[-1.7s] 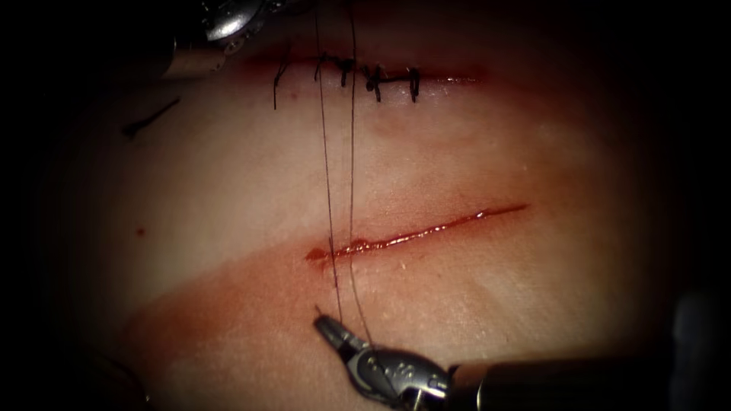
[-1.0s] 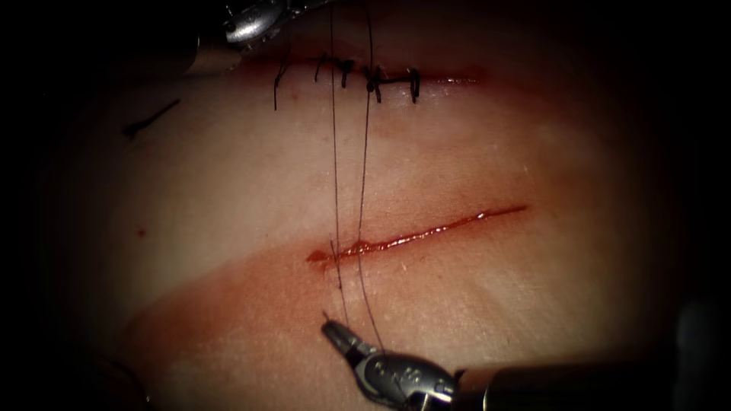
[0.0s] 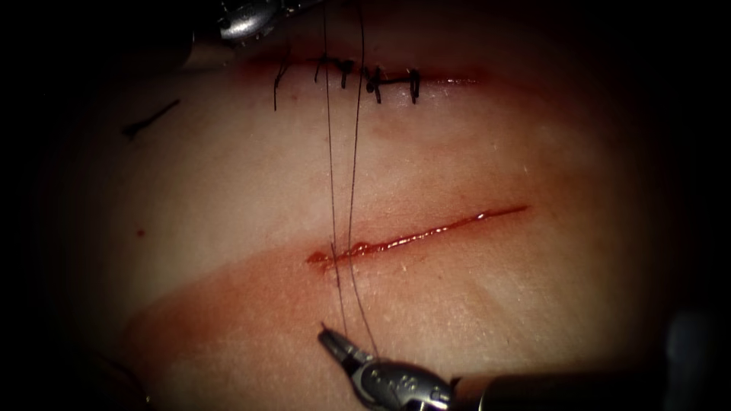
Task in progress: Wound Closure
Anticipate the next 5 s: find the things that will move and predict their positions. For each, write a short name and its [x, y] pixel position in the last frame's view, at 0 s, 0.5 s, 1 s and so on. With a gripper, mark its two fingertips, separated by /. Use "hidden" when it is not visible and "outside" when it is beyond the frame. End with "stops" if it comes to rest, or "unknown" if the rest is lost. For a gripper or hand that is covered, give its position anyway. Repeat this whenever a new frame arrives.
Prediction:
black suture thread: [344, 186] [335, 193] [328, 199] [330, 202] [339, 211] [328, 227] [316, 244] [306, 260] [300, 275] [296, 286] [295, 289]
left gripper: [331, 0]/[332, 2] [326, 11]/[328, 16] [320, 19]/[322, 26] [307, 17]/[310, 24] [297, 19]/[299, 27] [289, 35]/[291, 43] [281, 51]/[284, 59] [275, 70]/[277, 78] [273, 100]/[275, 111] [273, 134]/[275, 145] [276, 170]/[277, 182]
right gripper: [320, 336]/[326, 330] [306, 352]/[326, 327] [298, 367]/[329, 327] [309, 376]/[343, 333] [322, 363]/[351, 317] [304, 316]/[326, 271] [287, 270]/[300, 224] [270, 231]/[277, 186] [254, 224]/[262, 180] [249, 216]/[257, 174] [261, 209]/[264, 166]

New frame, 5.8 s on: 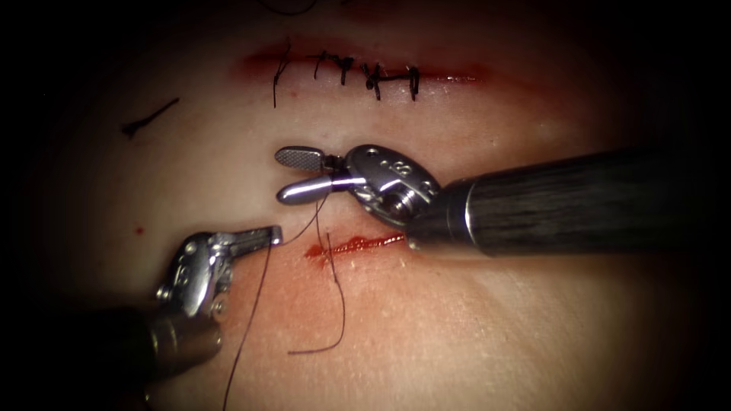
black suture thread: [292, 295] [289, 300] [287, 305] [290, 305] [291, 307] [287, 309] [286, 309] [285, 308] [292, 300] [305, 297] [318, 290]
left gripper: [280, 229]/[281, 241] [279, 233]/[280, 243] [279, 239]/[280, 249] [283, 238]/[284, 249] [288, 237]/[288, 248] [291, 249]/[291, 260] [289, 253]/[289, 264] [287, 255]/[287, 267] [283, 262]/[283, 274] [278, 311]/[278, 323] [288, 359]/[288, 368]
right gripper: [280, 196]/[276, 154] [296, 232]/[283, 188] [310, 258]/[288, 213] [315, 277]/[289, 232] [323, 333]/[290, 290] [296, 362]/[272, 321] [294, 361]/[278, 335] [296, 353]/[290, 344] [310, 314]/[305, 308] [315, 274]/[310, 268] [314, 247]/[310, 242]

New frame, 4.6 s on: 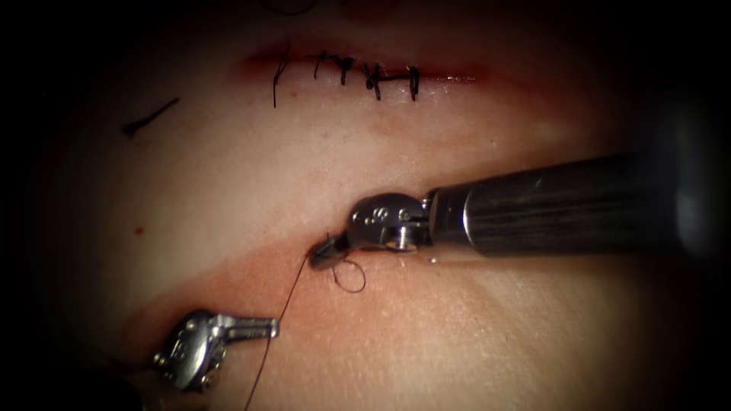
black suture thread: [307, 297] [321, 289] [329, 282] [319, 280] [327, 280] [328, 276] stops
left gripper: [278, 323]/[278, 335] [291, 367]/[290, 376] [302, 403]/[300, 409] outside outside outside outside outside outside outside [320, 360]/[320, 379]
right gripper: [315, 266]/[311, 260] [314, 243]/[309, 237] [309, 215]/[305, 209] [296, 176]/[291, 171] [303, 167]/[298, 161] [308, 154]/[304, 149] [311, 150]/[306, 145] [312, 150]/[308, 142] [318, 147]/[315, 131] [328, 128]/[334, 95] [305, 174]/[312, 135]

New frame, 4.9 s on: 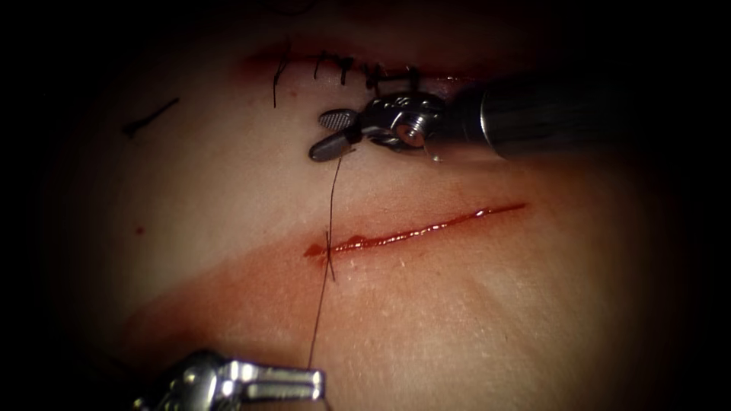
black suture thread: [327, 271] [329, 271] [326, 268] [323, 263] [318, 261] [314, 266] [312, 264] [310, 260] [310, 256] stops
left gripper: [323, 376]/[323, 394] [310, 299]/[310, 317] [301, 218]/[301, 232] [304, 172]/[305, 184] [311, 173]/[312, 185] [316, 192]/[318, 203] [315, 218]/[316, 229] [311, 227]/[313, 237] [315, 225]/[316, 236] [320, 218]/[321, 228] [323, 213]/[324, 224]
right gripper: [312, 156]/[320, 119] [276, 242]/[281, 201] [276, 265]/[280, 223] [285, 283]/[289, 239] [314, 287]/[319, 240] [315, 284]/[319, 239] [321, 257]/[328, 212] [322, 237]/[338, 195] [319, 211]/[347, 175] [307, 182]/[341, 152] [294, 163]/[330, 138]

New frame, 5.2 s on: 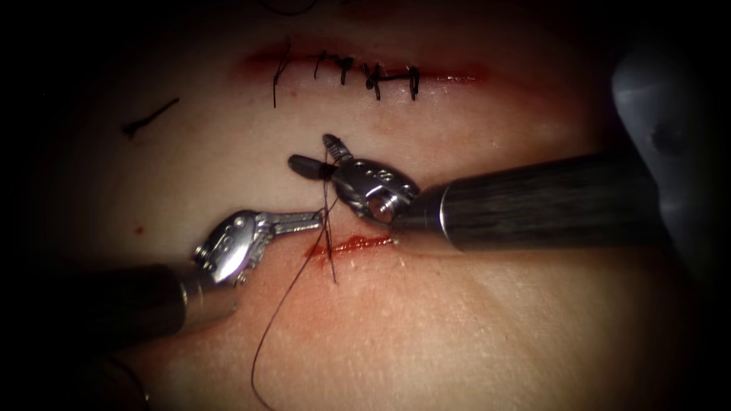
black suture thread: [308, 251] [310, 255] [307, 264] [317, 243] [324, 226] [323, 211] [320, 203] [320, 204] [319, 212] [308, 223] [309, 245]
left gripper: [322, 213]/[323, 225] [319, 212]/[320, 223] [300, 147]/[302, 158] [292, 88]/[295, 98] [289, 45]/[291, 56] [294, 23]/[296, 32] [294, 11]/[297, 18] [297, 11]/[300, 19] [289, 33]/[291, 42] [263, 56]/[265, 67] [249, 52]/[252, 66]
right gripper: [289, 161]/[326, 136] [312, 161]/[316, 154] [307, 229]/[312, 223] [310, 276]/[314, 270] [317, 304]/[322, 297] [310, 321]/[315, 314] [309, 335]/[314, 328] [313, 345]/[317, 339] [317, 345]/[326, 332] [328, 347]/[357, 305] [363, 318]/[391, 272]

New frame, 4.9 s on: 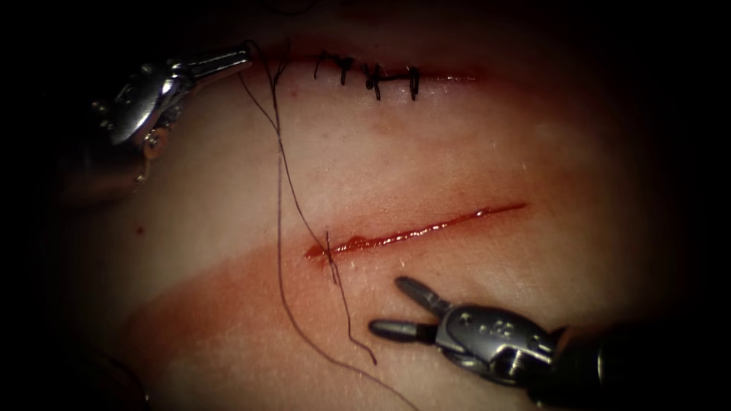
black suture thread: [310, 242] [305, 255] [303, 254] [302, 254] [303, 257] [304, 259] [304, 260] [304, 261] [306, 261] [302, 259] [282, 251]
left gripper: [249, 47]/[252, 60] [249, 73]/[251, 87] [248, 71]/[250, 85] [248, 70]/[250, 85] [253, 78]/[255, 94] [255, 82]/[258, 98] [255, 86]/[257, 102] [256, 89]/[258, 105] [256, 90]/[258, 106] [246, 86]/[248, 102] [214, 75]/[217, 91]
right gripper: [370, 326]/[399, 280] [336, 285]/[361, 239] [312, 285]/[333, 239] [293, 283]/[310, 237] [289, 273]/[306, 227] [281, 263]/[297, 218] [271, 260]/[288, 214] [265, 256]/[278, 217] [267, 247]/[273, 230] [268, 270]/[283, 223] [296, 276]/[311, 229]

